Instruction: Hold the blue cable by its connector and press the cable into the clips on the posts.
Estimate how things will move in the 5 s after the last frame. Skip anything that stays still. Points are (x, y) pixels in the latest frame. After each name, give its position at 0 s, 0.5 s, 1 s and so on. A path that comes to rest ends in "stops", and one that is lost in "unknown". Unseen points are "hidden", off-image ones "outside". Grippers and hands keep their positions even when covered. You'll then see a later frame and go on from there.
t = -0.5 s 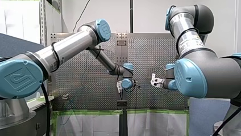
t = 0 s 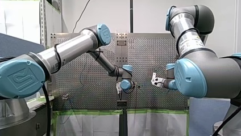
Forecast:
robot's left gripper: (133, 85) (132, 84) (129, 86) (134, 85) (135, 88) (138, 87) (138, 87) (138, 87) (137, 80) (134, 72) (130, 64)

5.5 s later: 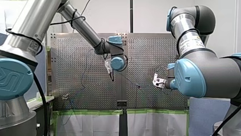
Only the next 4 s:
robot's left gripper: (125, 59) (120, 56) (116, 54) (110, 62) (106, 69) stops
robot's right gripper: (158, 85) (161, 86) (164, 83) (163, 73) (163, 69) stops

